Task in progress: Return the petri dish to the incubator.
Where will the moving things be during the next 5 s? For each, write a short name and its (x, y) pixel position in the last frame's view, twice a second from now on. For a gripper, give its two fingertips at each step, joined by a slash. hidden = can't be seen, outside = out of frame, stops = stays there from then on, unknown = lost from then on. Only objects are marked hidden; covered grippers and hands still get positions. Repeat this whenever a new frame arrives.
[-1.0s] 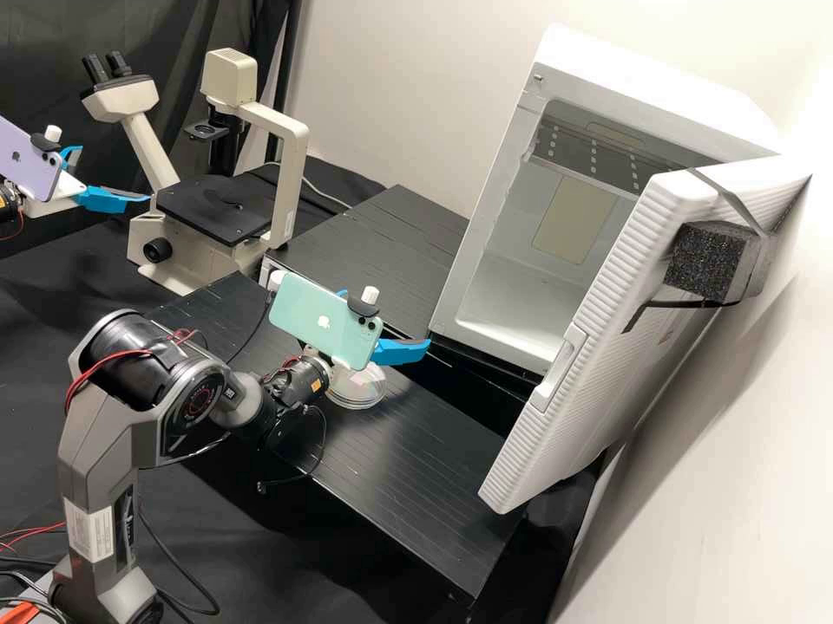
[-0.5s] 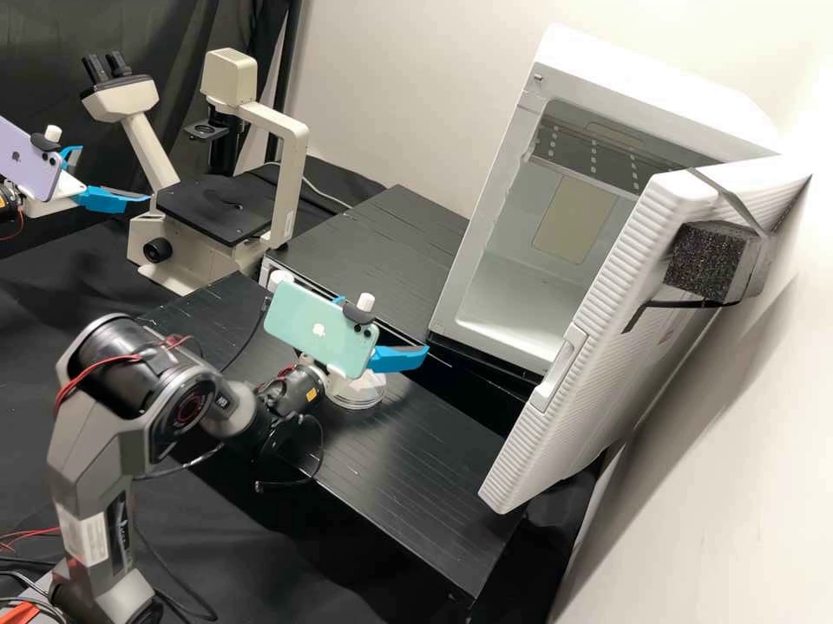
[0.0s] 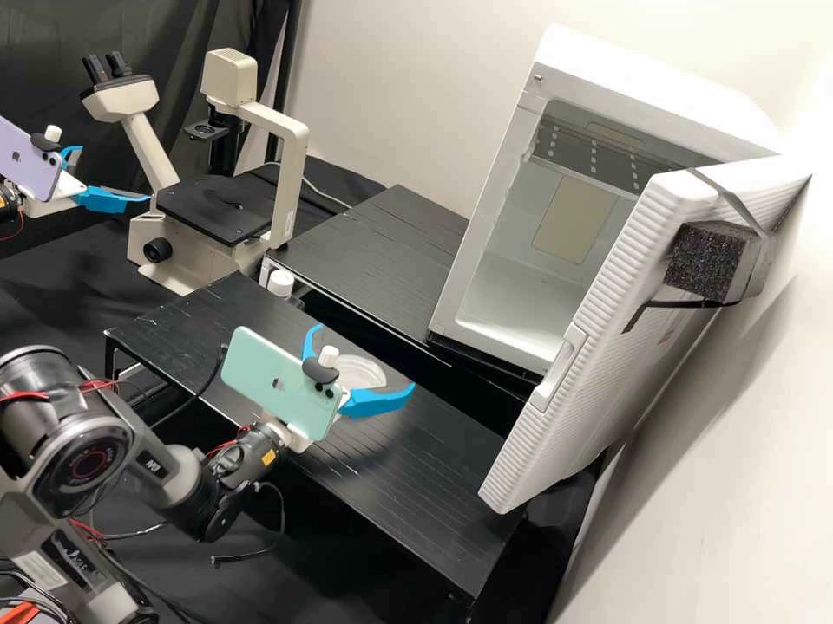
clear petri dish: (354, 382) (354, 382) (354, 382) (354, 382) (354, 382) (353, 381) (389, 376) (450, 367) (504, 356) (532, 333) (550, 319)
robot's right gripper: (408, 389)/(319, 331) (397, 422)/(307, 364) (384, 422)/(295, 367) (376, 410)/(310, 369) (376, 409)/(310, 369) (376, 408)/(310, 369) (376, 409)/(310, 369) (439, 410)/(376, 364) (543, 369)/(481, 317) (584, 339)/(525, 294) (594, 335)/(538, 291)

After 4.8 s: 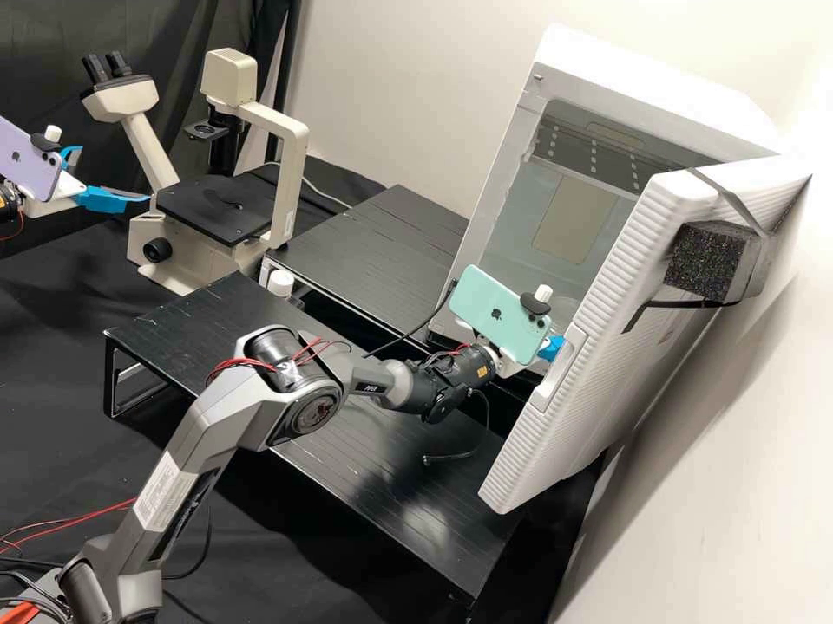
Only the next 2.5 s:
robot's right gripper: (595, 341)/(538, 297) (583, 337)/(528, 294) (587, 348)/(514, 291) (583, 347)/(509, 290) (586, 353)/(509, 287) (550, 357)/(465, 279)

